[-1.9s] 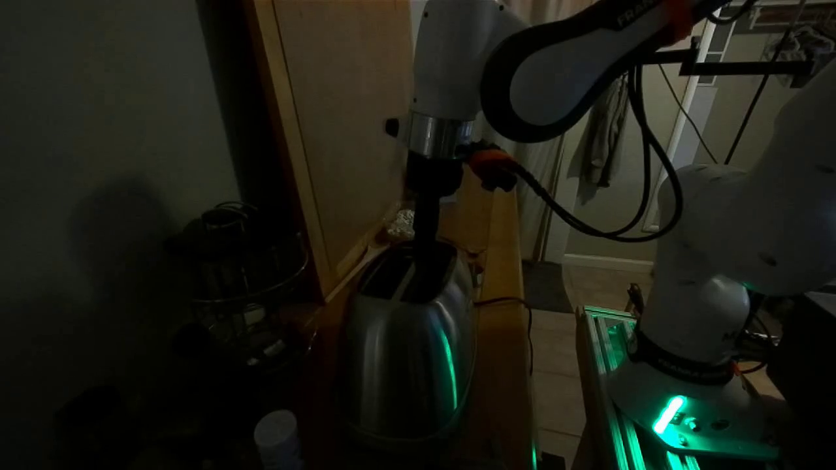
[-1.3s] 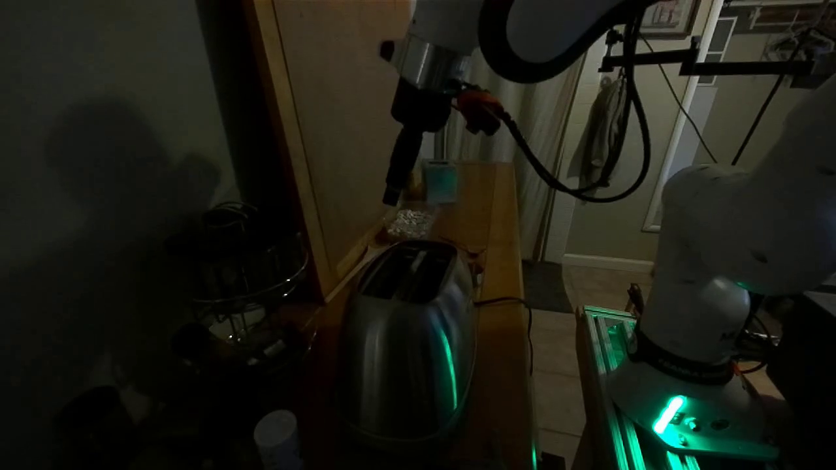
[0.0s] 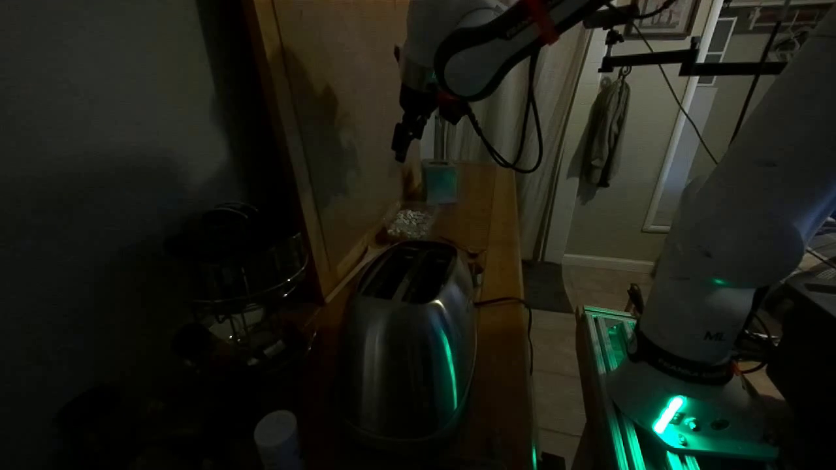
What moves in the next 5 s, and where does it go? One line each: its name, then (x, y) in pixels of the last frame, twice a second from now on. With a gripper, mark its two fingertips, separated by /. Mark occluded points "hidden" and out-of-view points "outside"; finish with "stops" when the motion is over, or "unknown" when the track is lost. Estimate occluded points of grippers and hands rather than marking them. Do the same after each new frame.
gripper: (416, 137)/(400, 158) (426, 145)/(414, 166) (435, 150)/(423, 169) (446, 178)/(437, 193) (437, 194)/(428, 206) (414, 200)/(405, 213) (408, 208)/(402, 218) (409, 210)/(402, 219) (403, 213)/(402, 215) (403, 212)/(403, 213) (409, 200)/(409, 201)

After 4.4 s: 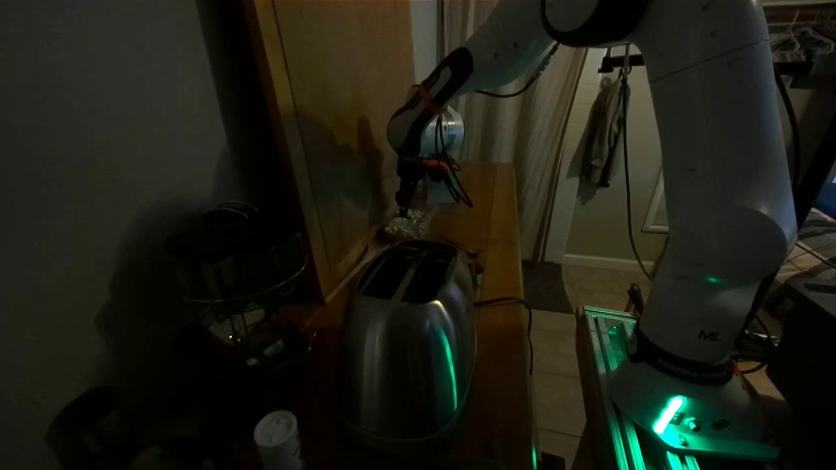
gripper: (403, 213)/(403, 214) (405, 203)/(405, 203) (431, 195)/(431, 195) (433, 195)/(432, 196) (458, 216)/(457, 216) (479, 232)/(479, 233) (481, 242)/(480, 242) (478, 242)/(477, 243) stops

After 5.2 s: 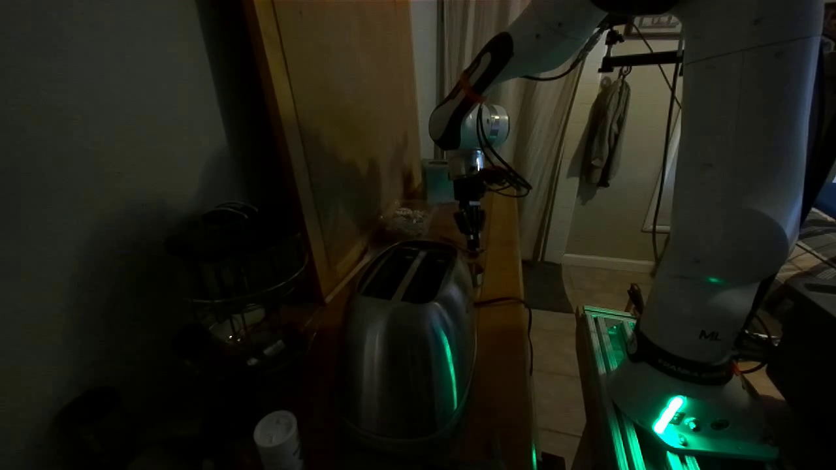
gripper: (476, 247)/(473, 248) (477, 243)/(467, 247) (471, 236)/(456, 240) (464, 238)/(453, 243) stops

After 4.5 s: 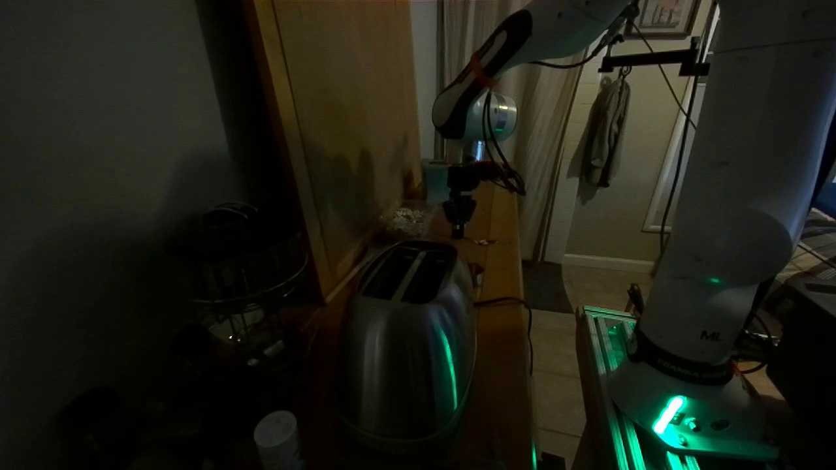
metal spoon: (468, 239) (467, 242) (467, 244) (460, 243) (452, 244) (445, 243) (437, 243) (429, 243) (420, 242) (409, 242) (403, 242)
gripper: (459, 237)/(457, 238) (459, 241)/(457, 242) (456, 247)/(455, 248) (450, 244)/(449, 244) (440, 248)/(439, 249) (436, 250)/(436, 250) (434, 249)/(433, 250) (423, 246)/(423, 247) (410, 247)/(410, 247) (403, 247)/(404, 247) (396, 242)/(397, 243)

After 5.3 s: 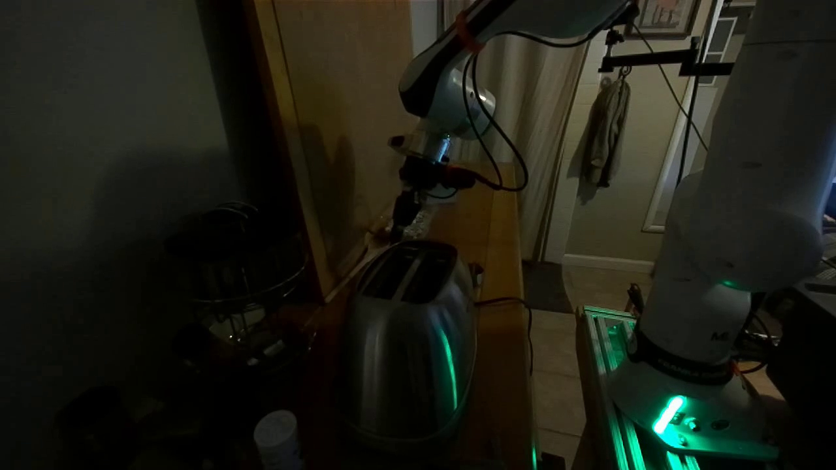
metal spoon: (400, 243) (401, 243) (400, 242) (402, 242) (405, 240) (406, 237) (406, 234) (406, 231) (405, 228) (405, 226) (403, 222)
gripper: (394, 240)/(395, 241) (397, 240)/(398, 240) (396, 237)/(396, 237) (399, 240)/(400, 241) (403, 238)/(404, 238) (405, 236)/(406, 236) (404, 230)/(404, 230) (403, 229)/(404, 229) (402, 228)/(403, 227) (403, 226)/(404, 225) (399, 219)/(400, 218)

